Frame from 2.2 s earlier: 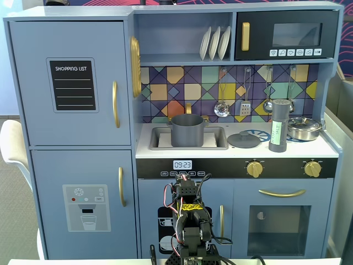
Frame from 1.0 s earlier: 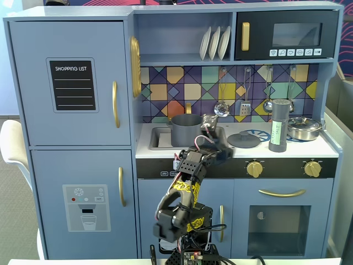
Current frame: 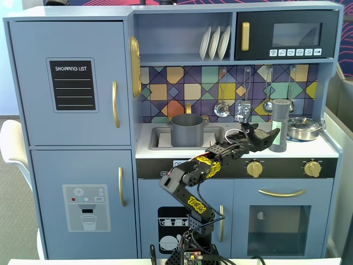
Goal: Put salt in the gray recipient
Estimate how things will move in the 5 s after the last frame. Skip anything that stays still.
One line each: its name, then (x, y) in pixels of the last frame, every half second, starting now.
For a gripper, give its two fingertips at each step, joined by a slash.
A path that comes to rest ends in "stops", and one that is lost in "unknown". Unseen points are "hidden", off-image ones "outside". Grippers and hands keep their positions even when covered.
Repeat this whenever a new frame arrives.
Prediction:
gray salt shaker: (279, 126) (279, 126) (279, 126) (280, 125) (250, 113) (200, 94) (174, 93) (178, 95) (167, 86) (174, 98) (169, 89)
robot gripper: (279, 129)/(259, 130) (286, 125)/(268, 127) (291, 123)/(272, 124) (292, 120)/(273, 122) (258, 113)/(245, 107) (202, 102)/(199, 85) (174, 102)/(183, 87) (174, 102)/(188, 90) (163, 93)/(175, 78) (169, 104)/(183, 92) (164, 96)/(178, 83)

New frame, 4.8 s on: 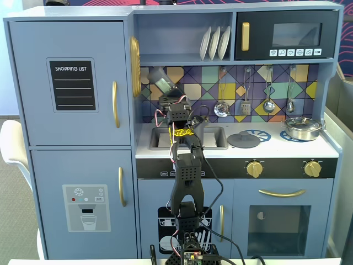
gray salt shaker: (170, 90) (168, 88) (170, 91) (194, 93) (244, 83) (268, 102) (277, 118) (279, 123) (280, 126) stops
robot gripper: (165, 97)/(179, 85) (163, 94)/(176, 81) (166, 97)/(179, 83) (193, 99)/(198, 88) (253, 88)/(236, 81) (279, 97)/(259, 100) (290, 112)/(270, 114) (291, 119)/(271, 119) (292, 120)/(272, 122) (292, 122)/(272, 123) (293, 130)/(273, 129)

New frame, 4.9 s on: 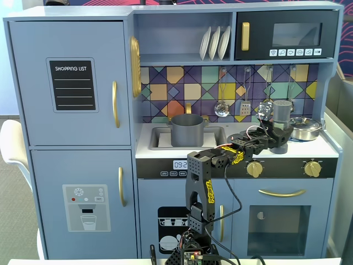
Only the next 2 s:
robot gripper: (293, 128)/(273, 128) (292, 137)/(272, 134) (218, 160)/(213, 158) (198, 175)/(194, 174) (190, 182)/(186, 182)

